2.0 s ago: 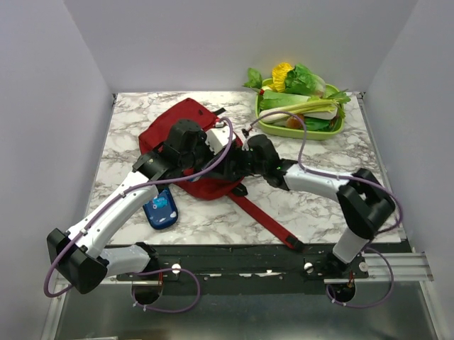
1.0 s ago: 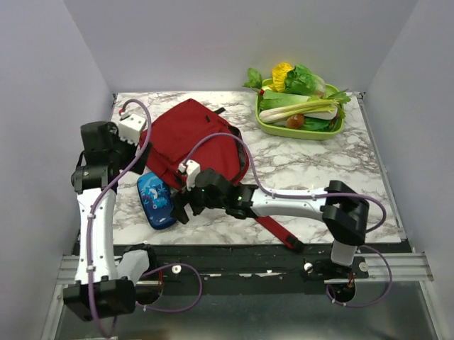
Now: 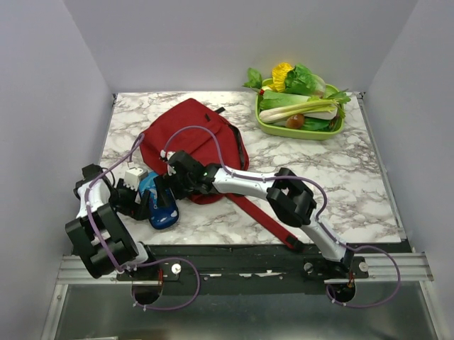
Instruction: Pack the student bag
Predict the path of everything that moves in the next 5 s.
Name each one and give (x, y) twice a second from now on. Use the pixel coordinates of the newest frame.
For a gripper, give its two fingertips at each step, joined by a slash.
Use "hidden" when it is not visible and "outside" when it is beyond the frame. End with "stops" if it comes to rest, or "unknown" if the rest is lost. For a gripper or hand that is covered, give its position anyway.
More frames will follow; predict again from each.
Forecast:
blue pencil case: (158, 200) (158, 200) (158, 200) (159, 200) (159, 200) (160, 199) (160, 198) (162, 198) (165, 200) (171, 198) (174, 195)
robot's left gripper: (134, 206)/(150, 215) (137, 207)/(151, 215) (140, 210)/(149, 215) (144, 206)/(150, 214) (133, 199)/(141, 212) (138, 194)/(146, 209) (139, 194)/(147, 209) (144, 194)/(152, 208) (150, 190)/(157, 204) (154, 186)/(161, 200) (154, 186)/(161, 199)
robot's right gripper: (159, 204)/(176, 195) (155, 203)/(172, 196) (157, 207)/(172, 201) (161, 205)/(178, 199) (159, 204)/(177, 199) (156, 203)/(173, 200) (157, 203)/(171, 201) (161, 203)/(174, 199) (155, 204)/(166, 197) (162, 210)/(176, 199) (168, 208)/(179, 200)

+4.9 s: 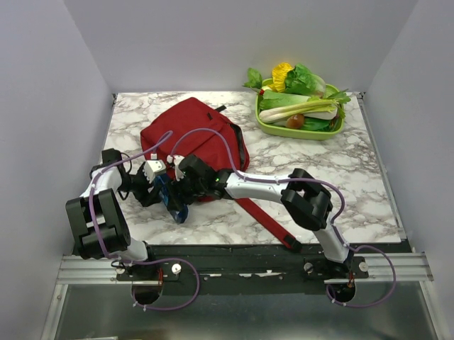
blue pencil case: (172, 197) (184, 187) (196, 178) (257, 167) (273, 170) (258, 166) (237, 159) (226, 162) (223, 164) (226, 163) (228, 162)
robot's left gripper: (154, 186)/(161, 200) (146, 174)/(155, 188) (147, 147)/(159, 167) (207, 165)/(211, 188) (214, 163)/(216, 182) (210, 138)/(210, 138) (211, 145)/(212, 147) stops
robot's right gripper: (168, 209)/(179, 200) (173, 204)/(178, 200) (205, 189)/(210, 185) (263, 177)/(269, 177) (272, 180)/(278, 181) (254, 181)/(259, 182) (233, 166)/(238, 168) (222, 157)/(227, 159) (216, 183)/(237, 183) (242, 169)/(263, 170) (245, 171)/(263, 174)

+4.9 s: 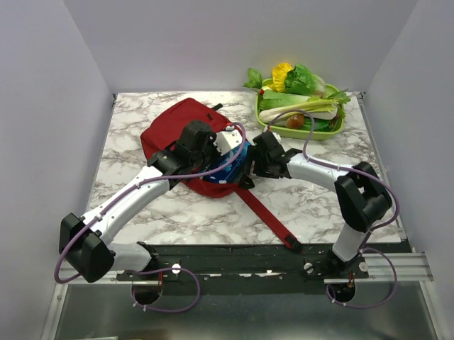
blue pencil case: (228, 162) (227, 163) (227, 163) (227, 163) (227, 163) (227, 163) (225, 163) (219, 164) (218, 167) hidden hidden
robot's left gripper: (212, 148)/(212, 150) (211, 148)/(212, 150) (210, 150)/(211, 152) (210, 150)/(211, 152) (210, 150)/(211, 152) (209, 153)/(210, 154) (209, 153)/(210, 155) (209, 152)/(210, 155) (208, 148)/(215, 160) (166, 128)/(185, 144) (132, 142)/(153, 150)
robot's right gripper: (246, 171)/(264, 174) (243, 166)/(251, 169) (250, 161)/(252, 161) (251, 172)/(264, 174) (250, 166)/(258, 168) (252, 166)/(252, 166) (252, 159)/(252, 159) (245, 152)/(245, 152) (246, 162)/(255, 163) (228, 164)/(251, 154) (180, 187)/(188, 167)

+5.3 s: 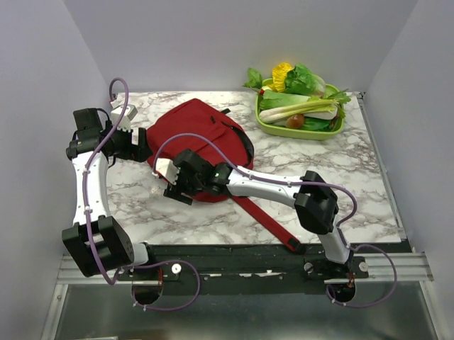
red backpack: (199, 150) (199, 150) (199, 150) (202, 150) (204, 150) (205, 152) (206, 152) (206, 152) (203, 157) (200, 164) (200, 164)
robot's left gripper: (131, 146)/(152, 152) (133, 149)/(153, 155) (137, 154)/(156, 160) (158, 159)/(174, 170) (175, 165)/(186, 183) (203, 168)/(208, 191) (211, 175)/(212, 195) (214, 182)/(214, 182) (206, 193)/(206, 193) (195, 193)/(194, 209) (224, 181)/(229, 198)
robot's right gripper: (178, 196)/(183, 176) (178, 187)/(181, 175) (180, 180)/(180, 180) (190, 180)/(190, 180) (209, 185)/(209, 185) (219, 178)/(219, 178) (223, 177)/(223, 177) (234, 168)/(234, 168) (252, 152)/(252, 152) (249, 157)/(249, 157) (243, 170)/(243, 170)

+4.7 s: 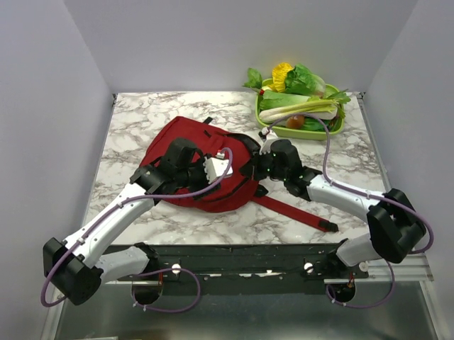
red backpack: (200, 164) (200, 164) (200, 164) (200, 165) (201, 170) (201, 171) (201, 171) (201, 171) (204, 173) (207, 176) (209, 173)
robot's left gripper: (210, 175)/(214, 192) (234, 182)/(241, 198) (243, 182)/(245, 184) (247, 191)/(247, 191) (244, 206)/(244, 206) (237, 204)/(238, 214) (242, 176)/(257, 192) (244, 174)/(263, 189) (255, 180)/(256, 181) (263, 193)/(263, 193) (267, 168)/(276, 193)
robot's right gripper: (241, 168)/(241, 168) (245, 171)/(245, 171) (252, 169)/(252, 169) (256, 155)/(256, 155) (246, 145)/(246, 145) (247, 150)/(247, 150) (251, 154)/(251, 154) (252, 151)/(252, 151) (253, 152)/(253, 152) (249, 156)/(249, 156) (246, 137)/(246, 137)

